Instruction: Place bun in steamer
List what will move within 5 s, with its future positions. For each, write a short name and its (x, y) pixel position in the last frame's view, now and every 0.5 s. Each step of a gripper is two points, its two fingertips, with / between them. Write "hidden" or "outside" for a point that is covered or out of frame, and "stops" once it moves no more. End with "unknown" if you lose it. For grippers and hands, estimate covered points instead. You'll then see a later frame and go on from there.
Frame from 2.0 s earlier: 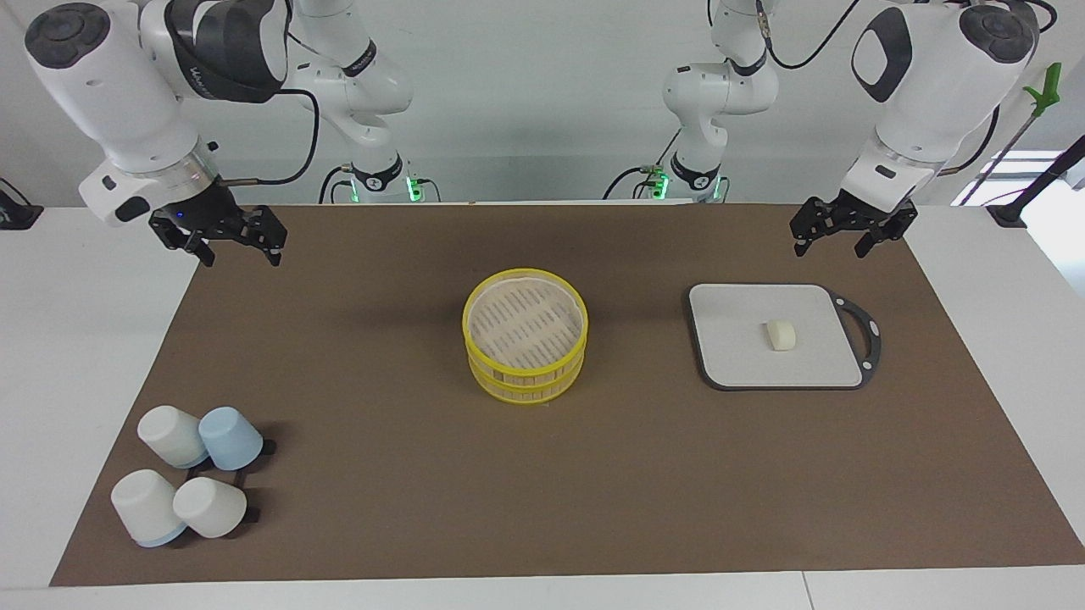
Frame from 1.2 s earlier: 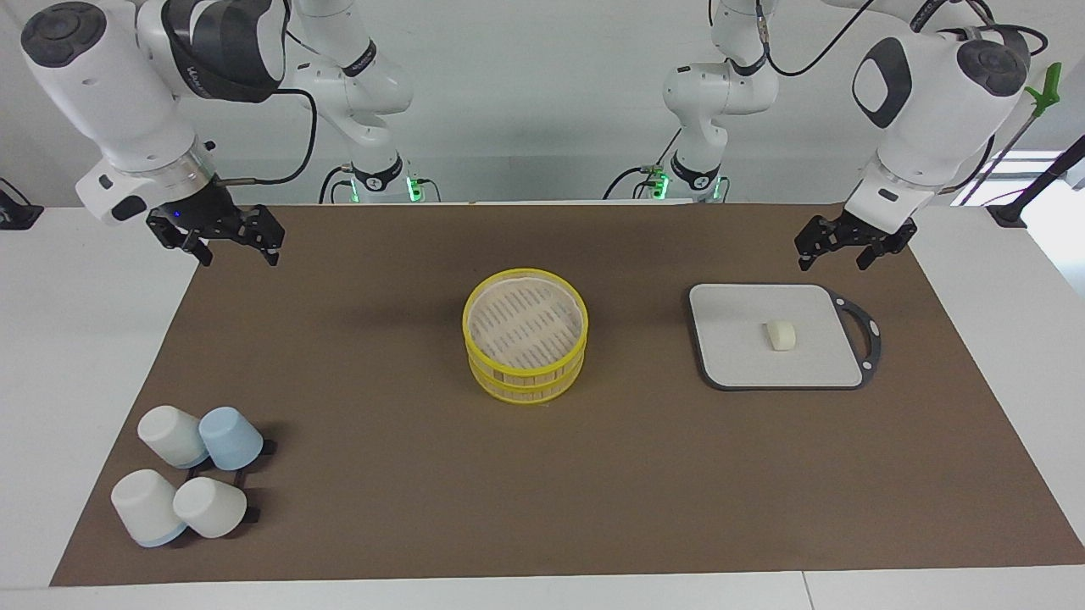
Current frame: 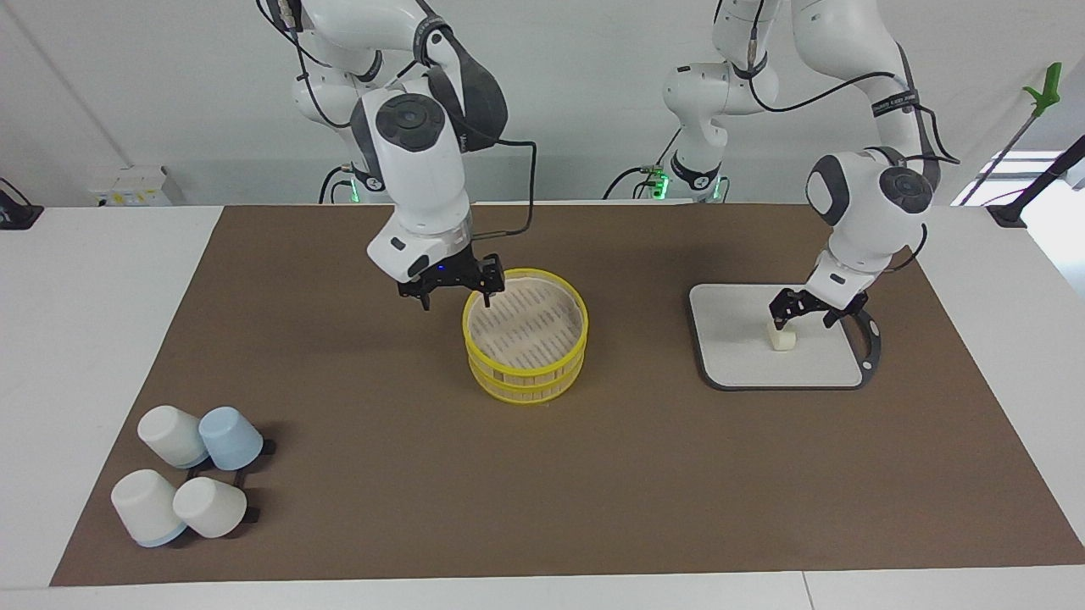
small white bun: (782, 336) (782, 336) (782, 336) (783, 337) (794, 329) (795, 324) (791, 324) (779, 324) (745, 324) (658, 321) (550, 327)
yellow-rimmed steamer lid: (526, 325) (526, 325) (526, 325) (526, 325) (526, 325) (526, 325) (526, 325) (517, 325) (455, 332) (338, 340) (264, 334)
robot's left gripper: (781, 327)/(826, 324) (772, 338)/(816, 336) (767, 339)/(797, 339) (771, 339)/(790, 339) (778, 333)/(798, 333) (781, 327)/(800, 326) (777, 325)/(796, 325) (769, 327)/(788, 325) (736, 329)/(755, 325) (650, 325)/(669, 319) (526, 335)/(546, 327)
robot's right gripper: (429, 307)/(485, 305) (500, 311)/(554, 312) (550, 307)/(601, 309) (557, 307)/(607, 309) (561, 313)/(608, 314) (563, 322)/(609, 323) (572, 325)/(595, 326) (584, 326)/(588, 327) (524, 333)/(528, 333) (398, 339)/(403, 340) (343, 331)/(349, 331)

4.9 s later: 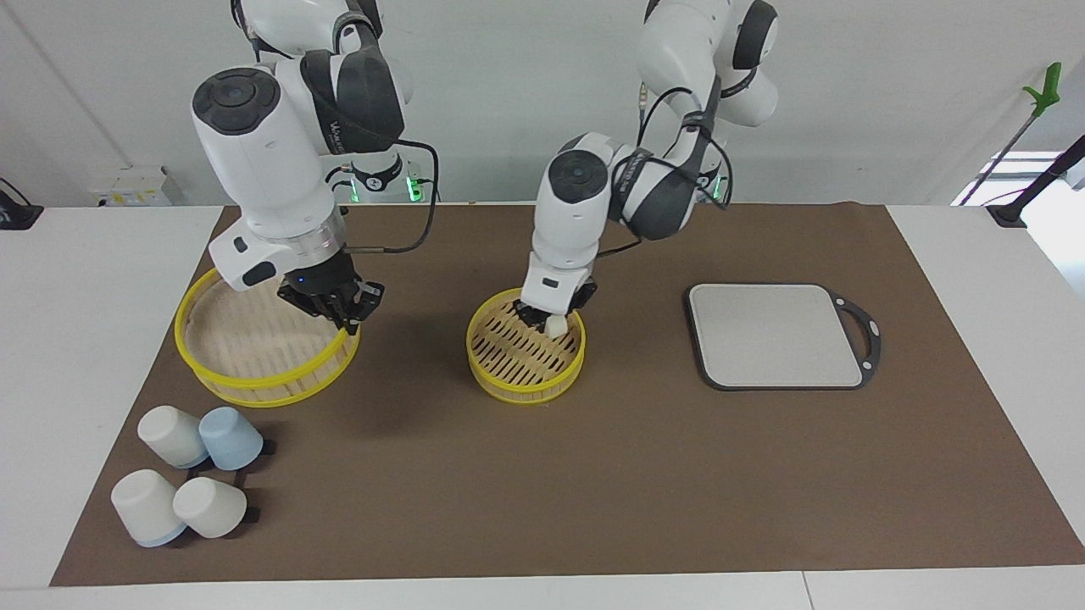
small white bun: (554, 324) (534, 342) (534, 344) (533, 344) (531, 342) (531, 341) hidden hidden hidden hidden hidden
yellow-rimmed steamer lid: (266, 334) (254, 337) (254, 339) (257, 342) (280, 341) (372, 322) (471, 308) (511, 314) (521, 320) stops
robot's left gripper: (546, 330)/(566, 322) (521, 349)/(540, 341) (521, 349)/(540, 341) (508, 355)/(549, 338) (577, 345)/(619, 322) (737, 315)/(778, 294) (825, 263)/(875, 256) (801, 238)/(851, 235) (800, 241)/(853, 238) (810, 241)/(862, 237) (816, 242)/(867, 238)
robot's right gripper: (348, 330)/(353, 330) (334, 333)/(339, 334) (334, 335)/(339, 335) (336, 341)/(341, 341) (341, 339)/(346, 339) (453, 316)/(458, 316) (542, 313)/(546, 314) (572, 328)/(576, 329) (580, 334)/(584, 335) stops

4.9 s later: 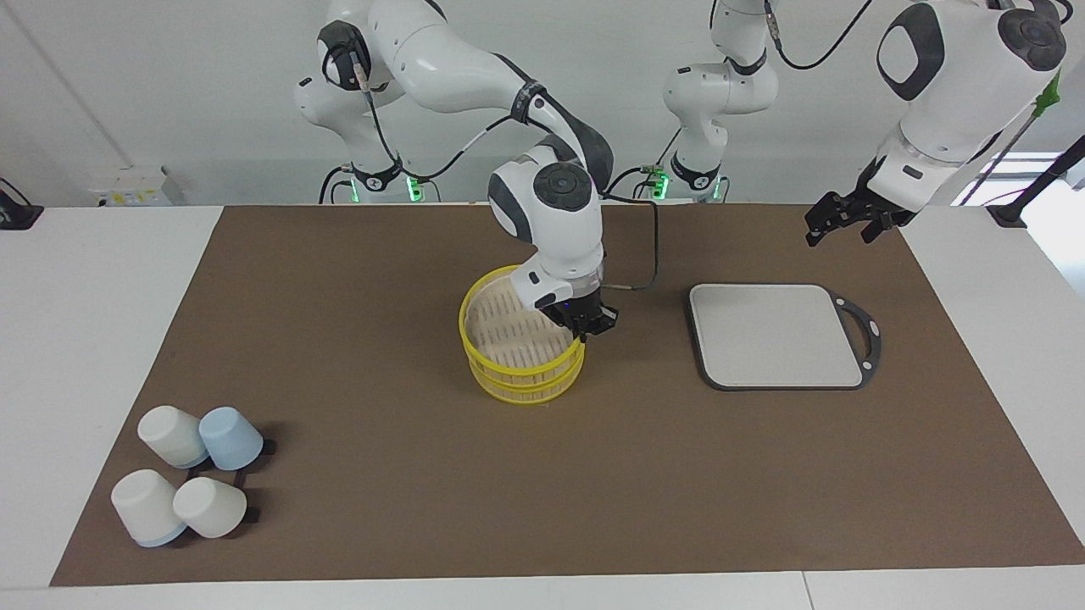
robot's right gripper: (579, 339)/(582, 340) (580, 339)/(584, 340) (582, 338)/(586, 339) (580, 339)/(588, 341) (532, 328)/(581, 336) (389, 308)/(449, 307) (264, 299)/(326, 296) (243, 290)/(302, 287) (221, 289)/(282, 287) (227, 285)/(287, 282) (228, 283)/(289, 280)

